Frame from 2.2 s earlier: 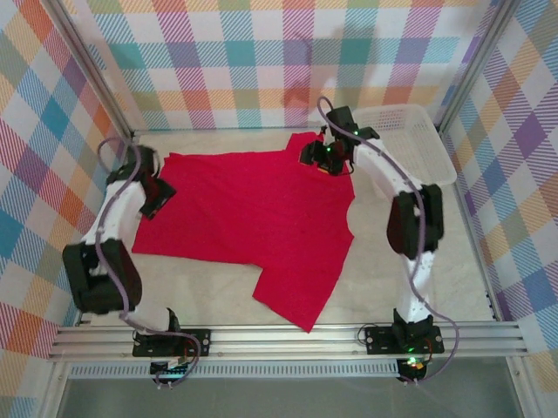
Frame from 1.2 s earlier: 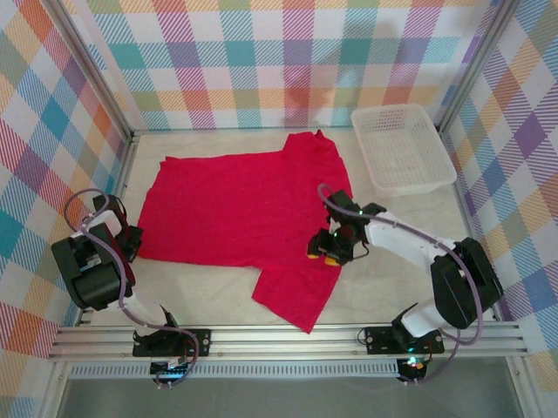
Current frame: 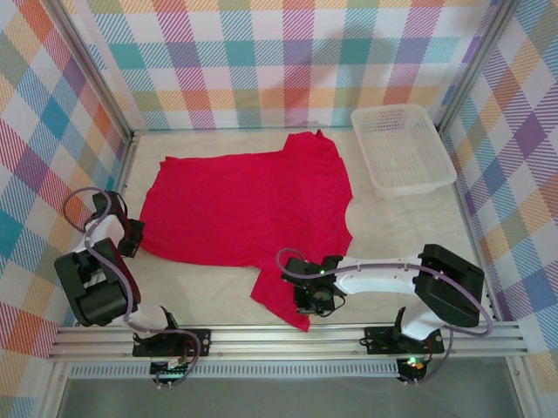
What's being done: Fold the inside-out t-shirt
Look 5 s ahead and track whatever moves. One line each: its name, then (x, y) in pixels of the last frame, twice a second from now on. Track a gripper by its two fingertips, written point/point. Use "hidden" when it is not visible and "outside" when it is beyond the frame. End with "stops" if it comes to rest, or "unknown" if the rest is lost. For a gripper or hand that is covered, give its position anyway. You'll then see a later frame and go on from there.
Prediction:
red t-shirt: (261, 218) (260, 218) (258, 212) (257, 206) (255, 200) (255, 200) (255, 201) (253, 201) (252, 202) (254, 212) (258, 224)
robot's left gripper: (136, 243)/(137, 243) (125, 239)/(125, 239) (135, 242)/(135, 242) (133, 231)/(134, 231) (136, 225)/(142, 219) (162, 222)/(175, 210) (168, 228)/(180, 217) (165, 228)/(178, 217) (163, 228)/(176, 217) (157, 228)/(170, 216) (163, 234)/(174, 221)
robot's right gripper: (303, 311)/(308, 311) (324, 289)/(325, 289) (318, 229)/(318, 229) (310, 182)/(310, 182) (299, 168)/(305, 170) (293, 203)/(307, 206) (284, 212)/(297, 216) (288, 210)/(289, 211) (273, 171)/(273, 171) (282, 185)/(298, 189) (287, 210)/(303, 214)

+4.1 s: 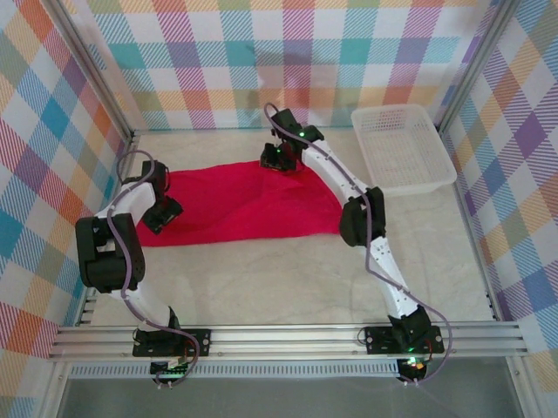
red t-shirt: (252, 202) (255, 214) (258, 227) (261, 237) (261, 237) (261, 237) (262, 231) (264, 215) (262, 221) (261, 227) (260, 231)
robot's left gripper: (160, 229)/(173, 218) (161, 226)/(174, 214) (163, 241)/(174, 229) (159, 237)/(172, 224) (157, 205)/(170, 195) (157, 205)/(169, 196) (166, 199)/(166, 199) (159, 180)/(159, 180) (157, 206)/(157, 205) (152, 224)/(152, 224) (154, 244)/(154, 244)
robot's right gripper: (266, 165)/(273, 166) (284, 188)/(300, 192) (292, 218)/(308, 222) (304, 217)/(321, 221) (310, 155)/(327, 159) (313, 167)/(313, 167) (317, 150)/(317, 150) (320, 136)/(320, 136) (338, 185)/(339, 185) (351, 205)/(352, 205) (351, 225)/(355, 227)

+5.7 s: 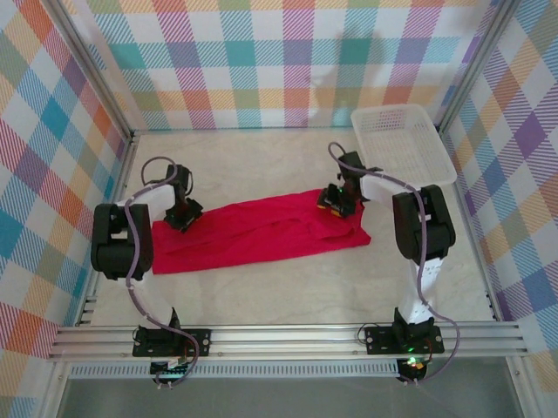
red t-shirt: (262, 233) (262, 235) (262, 235) (260, 236) (268, 238) (264, 239) (234, 242) (223, 246) (229, 239) (252, 239) (252, 239)
robot's left gripper: (187, 227)/(194, 220) (163, 224)/(174, 214) (164, 219)/(178, 208) (161, 236)/(173, 224) (178, 237)/(190, 225) (155, 221)/(165, 206) (143, 227)/(151, 211) (153, 242)/(160, 227) (189, 231)/(197, 219) (224, 194)/(235, 186) (243, 237)/(256, 230)
robot's right gripper: (321, 204)/(332, 211) (335, 211)/(359, 221) (341, 220)/(367, 228) (343, 223)/(350, 225) (360, 221)/(362, 221) (317, 201)/(319, 201) (231, 208)/(232, 208) (217, 228)/(234, 226) (266, 232)/(268, 232) (280, 242)/(285, 243) (286, 252)/(289, 253)

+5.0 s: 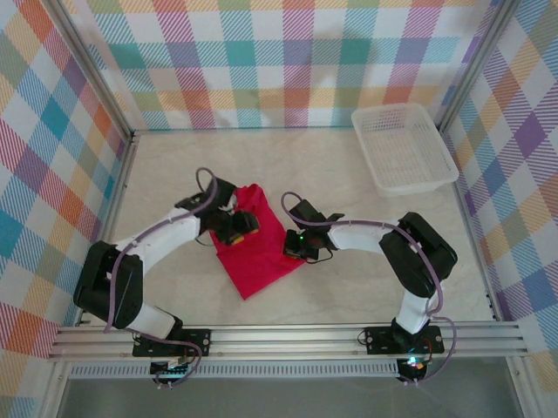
red t-shirt: (252, 239) (253, 239) (253, 238) (254, 242) (255, 253) (255, 253) (257, 253) (263, 246) (269, 239) (273, 232) (273, 225)
robot's left gripper: (243, 236)/(255, 229) (233, 230)/(245, 222) (201, 185)/(212, 176) (198, 236)/(215, 222) (212, 224)/(227, 211) (220, 222)/(229, 213) (242, 210)/(243, 209) (236, 166)/(236, 165) (232, 154)/(233, 153) (244, 207)/(245, 207) (255, 199)/(255, 199)
robot's right gripper: (286, 252)/(289, 253) (288, 252)/(291, 253) (277, 245)/(292, 248) (262, 235)/(273, 236) (269, 220)/(292, 222) (266, 211)/(278, 211) (268, 210)/(269, 211) (274, 172)/(275, 172) (281, 160)/(283, 160) (299, 221)/(300, 221) (306, 207)/(307, 207)

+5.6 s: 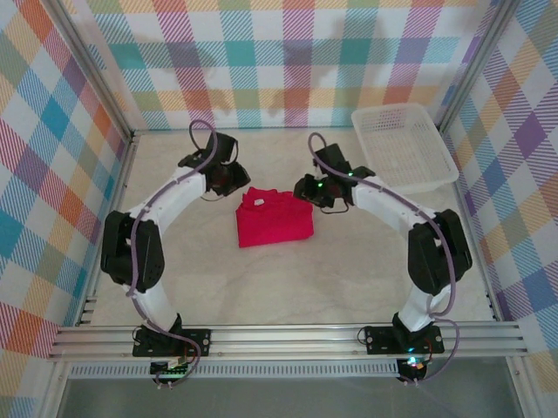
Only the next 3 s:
red t-shirt: (274, 218) (268, 202) (259, 178) stops
robot's left gripper: (237, 187)/(245, 182) (254, 208)/(258, 204) (234, 176)/(240, 171) (188, 168)/(220, 160) (172, 220)/(204, 219) (169, 213)/(199, 209) (171, 210)/(200, 205)
robot's right gripper: (296, 195)/(305, 198) (281, 217)/(288, 221) (267, 173)/(280, 179) (321, 156)/(354, 153) (374, 215)/(406, 215) (372, 201)/(402, 202) (373, 198)/(402, 200)

